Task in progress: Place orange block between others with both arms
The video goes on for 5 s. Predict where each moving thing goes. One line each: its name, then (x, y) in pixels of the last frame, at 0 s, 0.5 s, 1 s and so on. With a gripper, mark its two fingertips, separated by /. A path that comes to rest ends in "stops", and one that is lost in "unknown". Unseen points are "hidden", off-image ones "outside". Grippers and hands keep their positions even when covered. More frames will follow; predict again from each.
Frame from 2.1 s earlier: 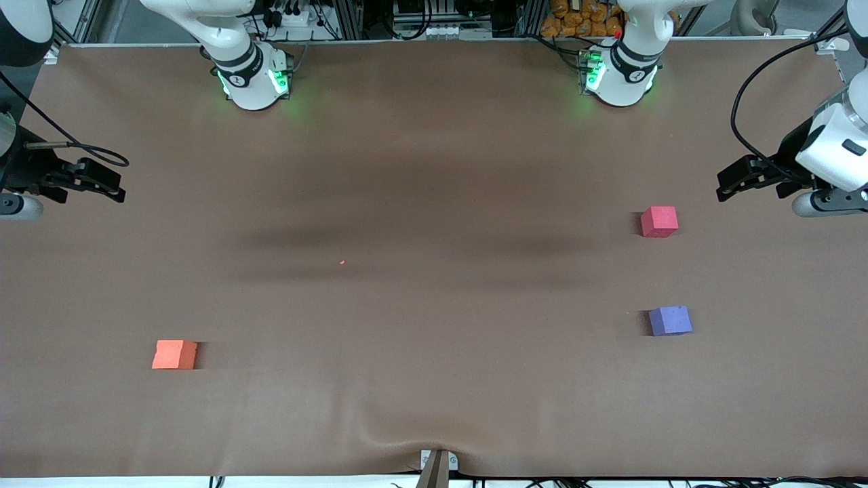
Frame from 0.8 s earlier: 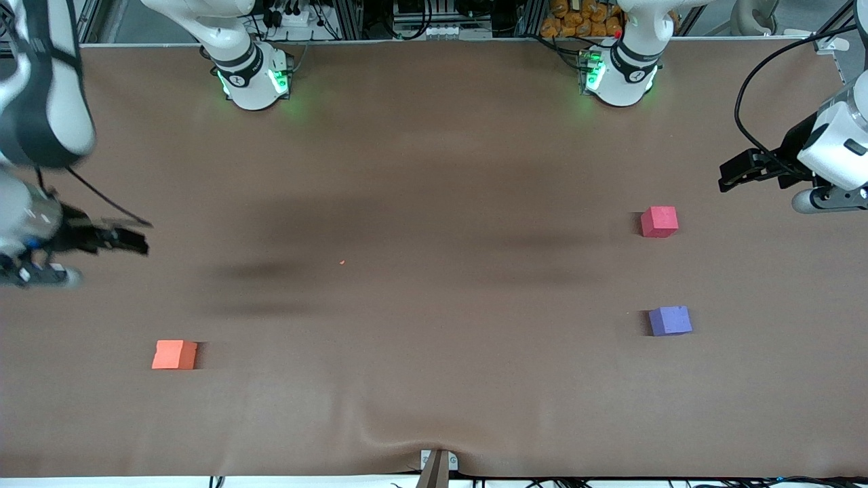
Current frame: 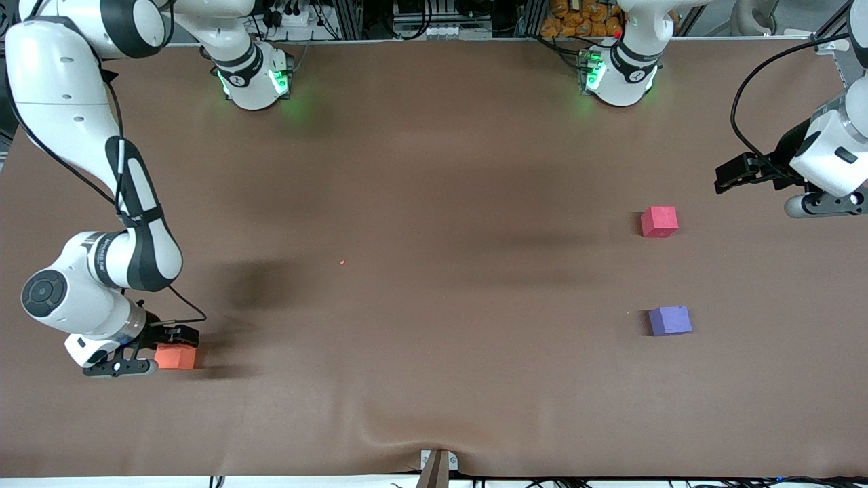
orange block: (175, 355) (185, 354) (195, 352) (211, 349) (351, 306) (427, 264) hidden (427, 277) stops
robot's left gripper: (719, 189)/(772, 185) (717, 190)/(770, 186) (717, 190)/(769, 186) (715, 190)/(768, 186) (715, 189)/(768, 186) (713, 190)/(766, 186) (708, 193)/(760, 189) (633, 209)/(683, 203) (505, 229)/(550, 226) (425, 250)/(465, 246) (406, 267)/(444, 263)
robot's right gripper: (155, 346)/(193, 343) (152, 356)/(191, 353) (154, 357)/(186, 354) (197, 352)/(219, 349) (339, 309)/(361, 306) (418, 267)/(439, 265) (412, 277)/(438, 276) (377, 272)/(417, 276) (243, 295)/(286, 301) (165, 251)/(212, 252) (95, 222)/(150, 210)

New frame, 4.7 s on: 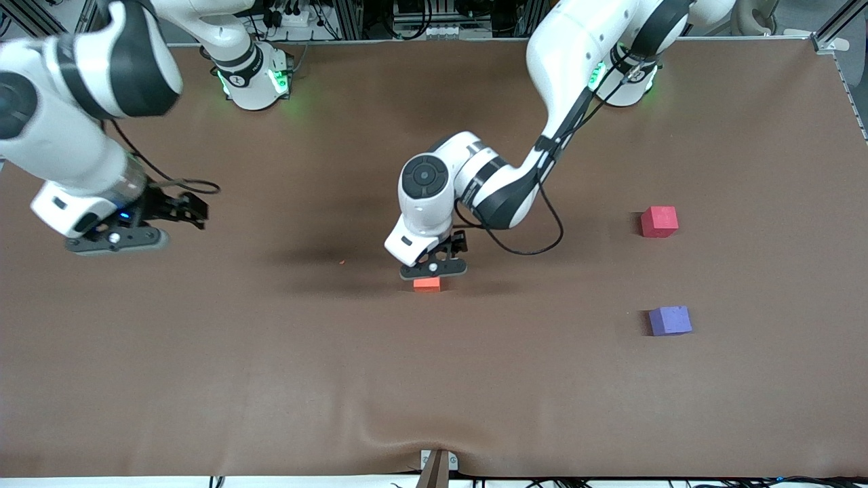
orange block: (427, 277) (427, 277) (427, 277) (427, 277) (427, 277) (427, 279) hidden (621, 282) (645, 278) (662, 276) (663, 276)
robot's left gripper: (412, 258)/(450, 254) (405, 271)/(442, 268) (408, 275)/(444, 273) (406, 278)/(443, 276) (410, 280)/(439, 279) (414, 284)/(434, 283) (475, 305)/(499, 303) (579, 296)/(604, 294) (640, 283)/(663, 283) (659, 280)/(680, 280) (656, 280)/(675, 280)
robot's right gripper: (148, 230)/(199, 225) (63, 202)/(121, 191) (61, 172)/(119, 171) (59, 172)/(117, 171) (53, 178)/(111, 177) (59, 181)/(116, 179) (66, 182)/(122, 181) (72, 186)/(127, 184) (77, 186)/(131, 184) (85, 187)/(138, 185) (87, 188)/(141, 185)

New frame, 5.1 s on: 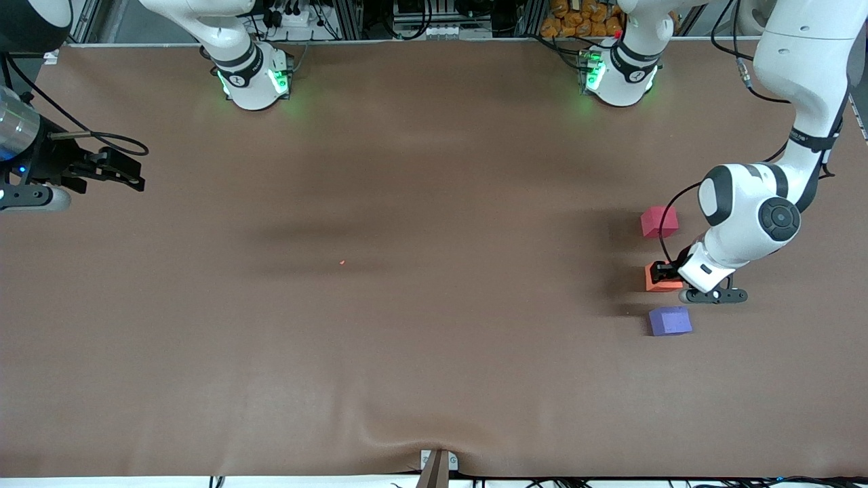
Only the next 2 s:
robot's left gripper: (655, 281)/(675, 281) (653, 281)/(673, 281) (652, 283)/(687, 283) (675, 273)/(717, 273) (730, 234)/(782, 231)

